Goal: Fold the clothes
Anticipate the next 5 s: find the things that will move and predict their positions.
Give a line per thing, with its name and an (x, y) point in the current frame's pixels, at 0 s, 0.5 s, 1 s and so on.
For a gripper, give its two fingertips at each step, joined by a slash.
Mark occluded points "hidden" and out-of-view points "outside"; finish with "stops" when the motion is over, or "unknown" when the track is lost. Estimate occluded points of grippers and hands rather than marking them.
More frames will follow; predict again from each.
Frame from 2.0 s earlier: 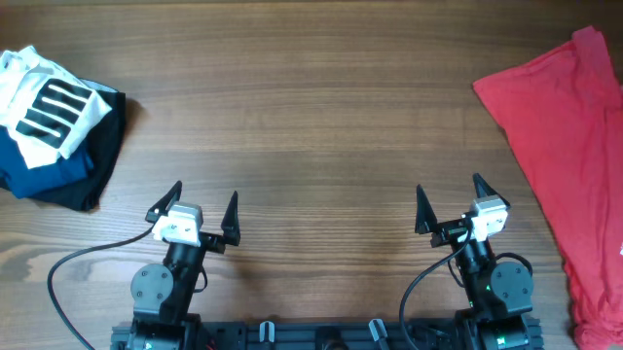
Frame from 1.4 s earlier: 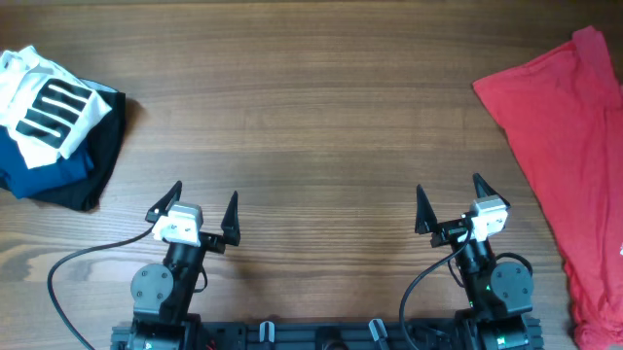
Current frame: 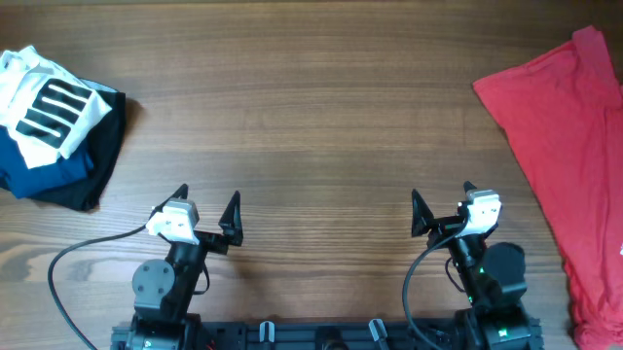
red t-shirt: (576, 151) (576, 151) (576, 151) (576, 151) (576, 151) (498, 152) (457, 151) (456, 150) (456, 150) (448, 148) (408, 141)
robot's left gripper: (187, 187)/(235, 194) (188, 189)/(236, 190) (202, 190)/(247, 193) (202, 190)/(248, 193) (202, 190)/(247, 193) (202, 185)/(247, 189) (202, 187)/(247, 190) (235, 194)/(273, 196) (337, 238)/(372, 246) (365, 249)/(389, 255) (349, 217)/(349, 217)
robot's right gripper: (416, 192)/(463, 184) (416, 168)/(465, 162) (496, 180)/(530, 219) (521, 177)/(554, 210) (535, 182)/(538, 185) (423, 155)/(423, 155) (399, 77)/(437, 89) (440, 144)/(488, 161) (454, 144)/(498, 171) (462, 147)/(506, 175) (461, 153)/(506, 180)

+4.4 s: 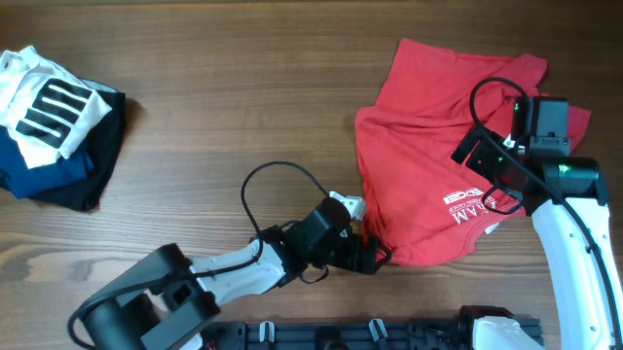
red t-shirt: (456, 150) (416, 142) (376, 135) (360, 132) (360, 132) (355, 132) (344, 133) (337, 133) (337, 133) (337, 133) (331, 138)
robot's left gripper: (358, 249)/(391, 258) (368, 237)/(368, 237) (146, 102)/(156, 92) (249, 182)/(282, 162) (318, 202)/(349, 194) (293, 192)/(293, 192) (196, 209)/(232, 180) (249, 224)/(283, 206) (265, 206)/(292, 191) (271, 213)/(287, 205) (274, 219)/(274, 219)
robot's right gripper: (462, 146)/(506, 174) (462, 150)/(506, 178) (461, 157)/(506, 183) (460, 158)/(506, 183) (460, 161)/(506, 185) (460, 162)/(507, 187) stops

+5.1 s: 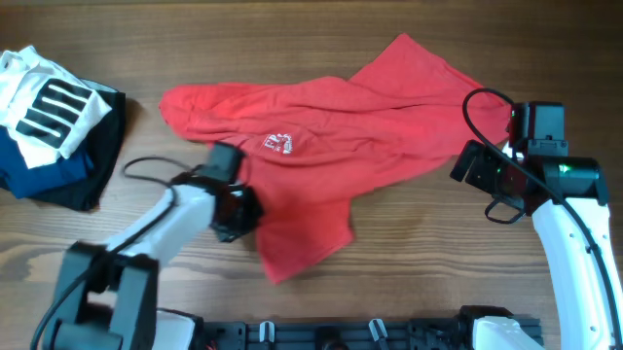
red t-shirt: (329, 139) (318, 146) (306, 153) (297, 157) (285, 150) (286, 156) (287, 173) stops
robot's left gripper: (260, 225)/(260, 225) (179, 233)/(179, 233) stops
robot's right gripper: (460, 166)/(508, 189) (445, 174)/(488, 194) (446, 152)/(464, 158) (452, 136)/(452, 136) (455, 95)/(456, 95) (460, 142)/(460, 143) (437, 141)/(478, 159) (433, 195)/(458, 205) (442, 209)/(442, 209) (452, 176)/(453, 176) (455, 151)/(456, 151)

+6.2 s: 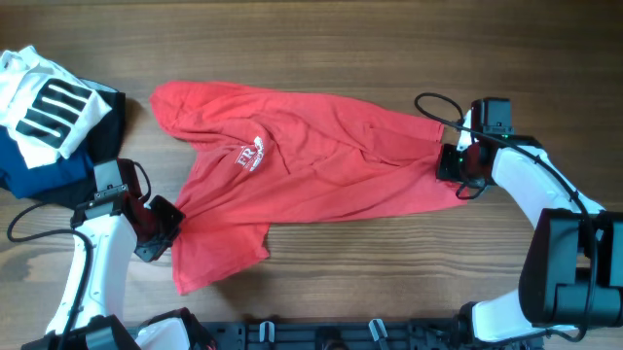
red t-shirt: (290, 171) (290, 171) (290, 173) (295, 180) (322, 203) (349, 226) (324, 157) (309, 65) (314, 75) (310, 126) (310, 155)
robot's left gripper: (176, 234)/(176, 234) (176, 234)/(176, 234) (176, 233)/(176, 233) (160, 204)/(160, 204) (98, 160)/(98, 160) (72, 182)/(72, 182) (81, 30)/(81, 30) outside (186, 143)/(186, 143) (155, 201)/(155, 201) (166, 202)/(166, 201)
robot's right gripper: (439, 170)/(454, 174) (443, 193)/(444, 194) (498, 192)/(498, 192) (463, 170)/(464, 170) (563, 163)/(563, 163) outside (529, 44)/(529, 44) outside (500, 135)/(500, 135) (520, 191)/(520, 191) (510, 188)/(510, 188)

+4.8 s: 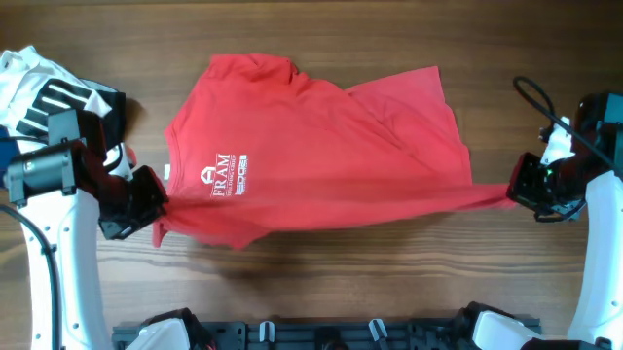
red t-shirt: (308, 157) (312, 151) (313, 150) (310, 148) (309, 147) (314, 126) (350, 186) (334, 168) (324, 85) (319, 97) (336, 138)
robot's left gripper: (164, 213)/(164, 213) (166, 181)/(166, 180) (171, 169)/(171, 169) (173, 170)/(173, 170) (172, 170)/(172, 170) (169, 145)/(169, 145) (87, 150)/(87, 150) (99, 16)/(99, 16) outside (207, 138)/(207, 138) (184, 125)/(184, 125)
robot's right gripper: (513, 196)/(513, 196) (498, 190)/(498, 190) (478, 162)/(479, 162) (464, 137)/(464, 137) (456, 181)/(456, 181) (494, 143)/(494, 143) outside (559, 41)/(559, 41) outside (511, 142)/(511, 142) (560, 138)/(560, 138)

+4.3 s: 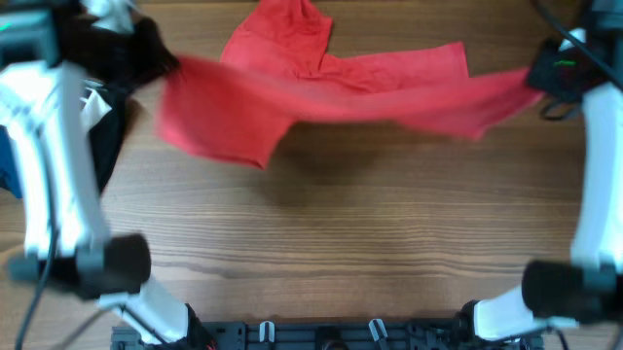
red t-shirt: (316, 89) (323, 109) (355, 181) (326, 185) (521, 5) (407, 59) (314, 106) (305, 125) (303, 134) (297, 134) (297, 129)
robot's left gripper: (180, 66)/(180, 66) (204, 152)/(204, 152) (132, 137)/(132, 137) (172, 15)/(172, 15) outside (235, 136)/(235, 136) (167, 158)/(167, 158) (159, 189)/(159, 189) (142, 212)/(142, 212) (142, 201)/(142, 201) (137, 166)/(137, 166)
robot's right gripper: (545, 87)/(546, 87) (513, 152)/(513, 152) outside (518, 59)/(518, 59) outside (492, 120)/(492, 120) (506, 140)/(506, 140) (473, 214)/(473, 214) (479, 219)/(479, 219) (464, 202)/(465, 202) (450, 169)/(450, 170)

